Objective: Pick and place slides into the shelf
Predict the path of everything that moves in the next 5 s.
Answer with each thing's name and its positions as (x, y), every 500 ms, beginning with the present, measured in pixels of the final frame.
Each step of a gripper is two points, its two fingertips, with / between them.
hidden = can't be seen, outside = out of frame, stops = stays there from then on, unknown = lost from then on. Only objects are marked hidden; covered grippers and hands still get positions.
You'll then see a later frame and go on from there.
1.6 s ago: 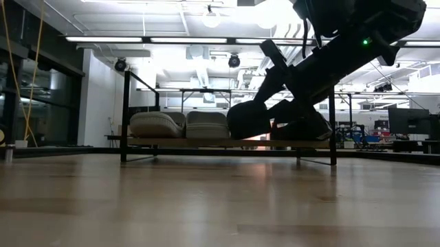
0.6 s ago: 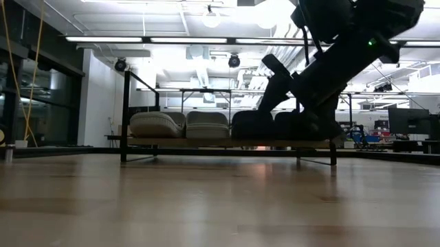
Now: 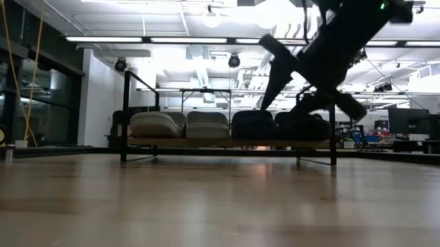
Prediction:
robot's right gripper: (262, 112)/(277, 127) (265, 22)/(281, 47) (269, 75)/(271, 77) (255, 119)/(255, 119) (255, 128)/(255, 128) (256, 128)/(256, 128) (284, 128)/(284, 128) (310, 132)/(310, 132) (306, 132)/(306, 132) (307, 131)/(307, 131) (291, 71)/(291, 71)

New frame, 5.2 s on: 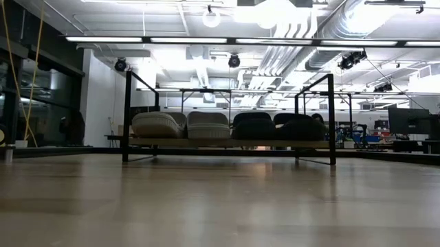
robot's left gripper: outside outside outside outside outside outside outside (99, 32)/(99, 32) (92, 42)/(92, 42) stops
robot's right gripper: outside outside outside outside outside outside outside outside outside outside (356, 9)/(356, 9)

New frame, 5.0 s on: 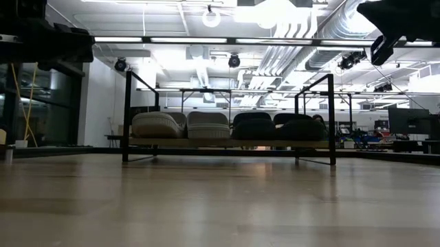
robot's right gripper: (356, 9)/(356, 9) (360, 35)/(360, 35) (357, 24)/(357, 24) (355, 54)/(355, 54) (354, 64)/(354, 64) (344, 73)/(344, 73) stops

